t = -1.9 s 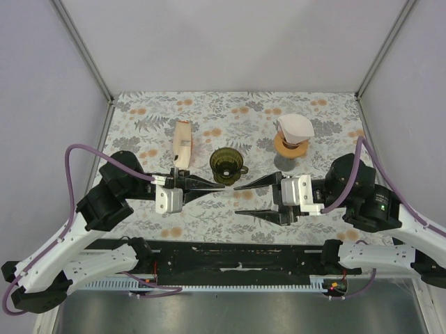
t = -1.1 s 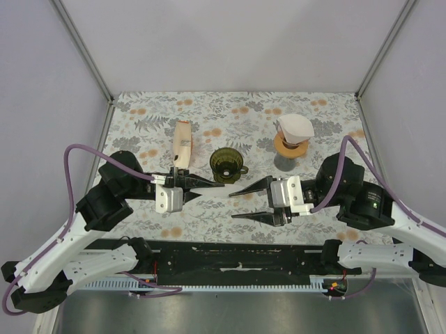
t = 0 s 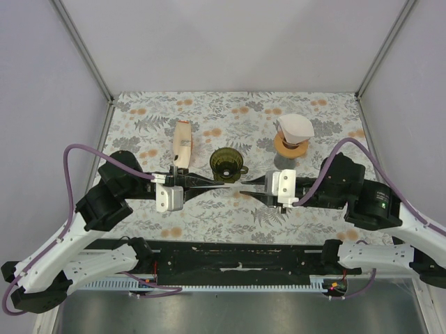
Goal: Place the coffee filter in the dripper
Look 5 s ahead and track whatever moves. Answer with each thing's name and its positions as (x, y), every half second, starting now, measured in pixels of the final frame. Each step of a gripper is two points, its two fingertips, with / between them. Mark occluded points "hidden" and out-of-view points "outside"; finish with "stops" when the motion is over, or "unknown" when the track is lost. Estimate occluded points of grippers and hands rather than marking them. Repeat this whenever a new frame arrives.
robot's right gripper: (240, 189)/(240, 182) (246, 185)/(247, 177) (242, 182)/(242, 177) (238, 182)/(239, 177) (244, 181)/(244, 174) (242, 182)/(243, 175) (240, 188)/(240, 179) (238, 193)/(237, 187) (241, 195)/(241, 189) (241, 197)/(240, 186) (242, 188)/(242, 188)

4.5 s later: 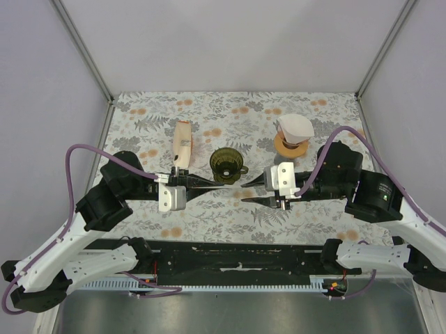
white paper coffee filter: (218, 186) (218, 187) (218, 187) (219, 188) (219, 186) (214, 177) (203, 167) (207, 162) (215, 155) (224, 158) (237, 162)
robot's left gripper: (225, 186)/(225, 186) (225, 186)/(225, 186) (225, 187)/(225, 187) (225, 187)/(225, 187) (225, 187)/(225, 187) (222, 159)/(222, 159) (210, 162)/(210, 162) (223, 151)/(223, 151) (222, 148)/(222, 148) (213, 157)/(219, 156) (207, 136)/(213, 171)
robot's right gripper: (241, 197)/(240, 186) (242, 188)/(242, 188) (238, 183)/(238, 183) (242, 178)/(242, 178) (242, 182)/(242, 178) (244, 192)/(248, 161) (237, 178)/(243, 143) (232, 153)/(241, 121) (223, 149)/(229, 135) (239, 139)/(239, 139) (243, 157)/(243, 157)

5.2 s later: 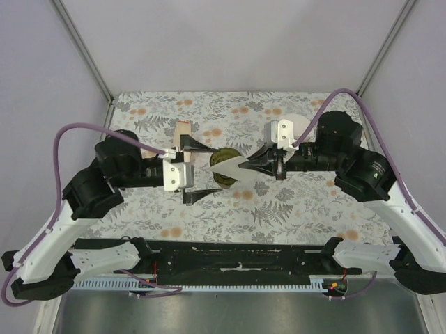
white paper coffee filter: (236, 168) (235, 170) (234, 172) (235, 181) stops
robot's left gripper: (221, 153)/(223, 187) (228, 183)/(228, 183) (227, 179)/(227, 179) (232, 183)/(232, 183) stops
robot's right gripper: (239, 163)/(239, 163) (234, 173)/(234, 173) (262, 189)/(269, 158) (253, 186)/(255, 165) (256, 191)/(255, 176) (250, 189)/(249, 175) (247, 188)/(246, 178) (245, 185)/(244, 175) (247, 180)/(246, 170) (247, 183)/(246, 174) (246, 184)/(246, 180)

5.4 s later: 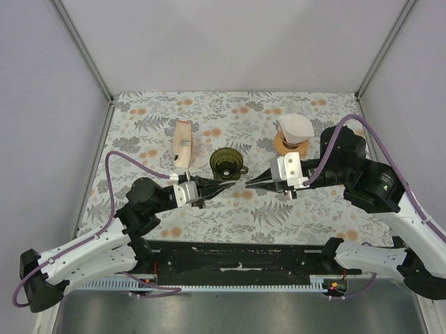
robot's right gripper: (245, 185)/(245, 184) (245, 180)/(245, 177) (253, 189)/(252, 180) (246, 185)/(245, 178) (246, 185)/(245, 179) (243, 183)/(243, 177) (242, 182)/(241, 177) (249, 193)/(248, 186) (255, 201)/(254, 191) (247, 203)/(246, 196) (249, 203)/(248, 198)

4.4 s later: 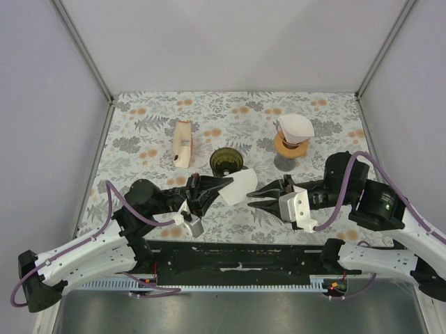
white paper coffee filter: (238, 186) (238, 186) (238, 186) (238, 184) (238, 174) (230, 168) (223, 166) stops
robot's left gripper: (234, 181)/(234, 181) (234, 181)/(234, 181) (234, 181)/(234, 181) (234, 182)/(234, 182) (233, 169)/(233, 169) (214, 158)/(214, 158) (215, 162)/(215, 162) (217, 162)/(217, 162) stops
robot's right gripper: (247, 203)/(246, 196) (249, 203)/(248, 197) (247, 202)/(247, 197) (247, 202)/(246, 196) (258, 198)/(261, 174) (250, 183)/(252, 165) (243, 186)/(241, 175) (243, 185)/(242, 182) stops

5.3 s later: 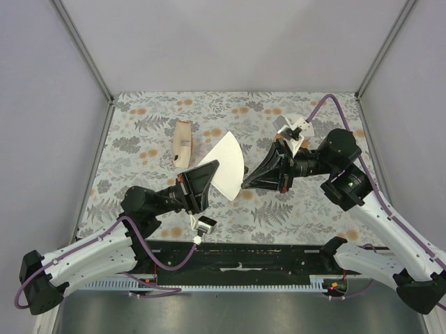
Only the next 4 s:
white paper coffee filter: (225, 166) (238, 159) (250, 153) (246, 149) (242, 145) (241, 146) (242, 150) (251, 157) (252, 157)
robot's left gripper: (220, 163)/(220, 163) (222, 163)/(224, 164) (217, 151)/(221, 169) (227, 159)/(233, 174) (230, 162)/(236, 174) (237, 166)/(238, 169) (232, 164)/(233, 166) (231, 160)/(234, 167) (233, 167)/(235, 170)
robot's right gripper: (242, 183)/(242, 183) (242, 177)/(242, 177) (243, 165)/(243, 165) (238, 162)/(238, 162) (237, 161)/(237, 161) (235, 166)/(235, 166) (235, 167)/(235, 167) (236, 169)/(236, 169) (236, 171)/(236, 171)

